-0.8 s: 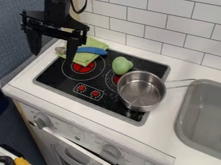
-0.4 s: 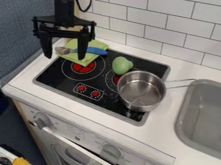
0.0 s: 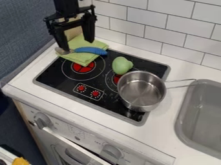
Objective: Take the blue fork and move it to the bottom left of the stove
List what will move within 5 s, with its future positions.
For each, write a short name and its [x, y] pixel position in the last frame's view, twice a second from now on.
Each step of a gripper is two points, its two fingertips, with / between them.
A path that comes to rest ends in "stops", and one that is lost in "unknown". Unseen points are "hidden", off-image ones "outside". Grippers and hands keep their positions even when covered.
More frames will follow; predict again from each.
blue-handled metal utensil: [82, 51] [82, 51] [82, 51] [82, 51] [82, 51] [82, 50] [82, 50] [82, 50] [82, 43] [82, 31] [87, 35]
black robot gripper: [66, 50]/[91, 42] [73, 48]/[89, 39] [81, 45]/[87, 35] [83, 45]/[86, 35] [81, 49]/[83, 40] [84, 51]/[86, 44] [86, 53]/[87, 46] [87, 53]/[88, 47] [86, 47]/[87, 41] [87, 35]/[88, 29] [92, 41]/[95, 36]

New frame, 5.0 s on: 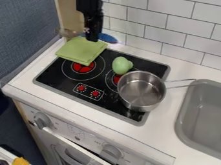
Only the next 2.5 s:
blue-handled metal utensil: [87, 35] [80, 50] [68, 65] [63, 75] [62, 82] [62, 87]
black robot gripper: [92, 41]/[95, 36] [80, 55]/[87, 50] [65, 70]/[74, 66] [59, 80]/[68, 76] [58, 87]/[68, 82] [58, 92]/[67, 87]

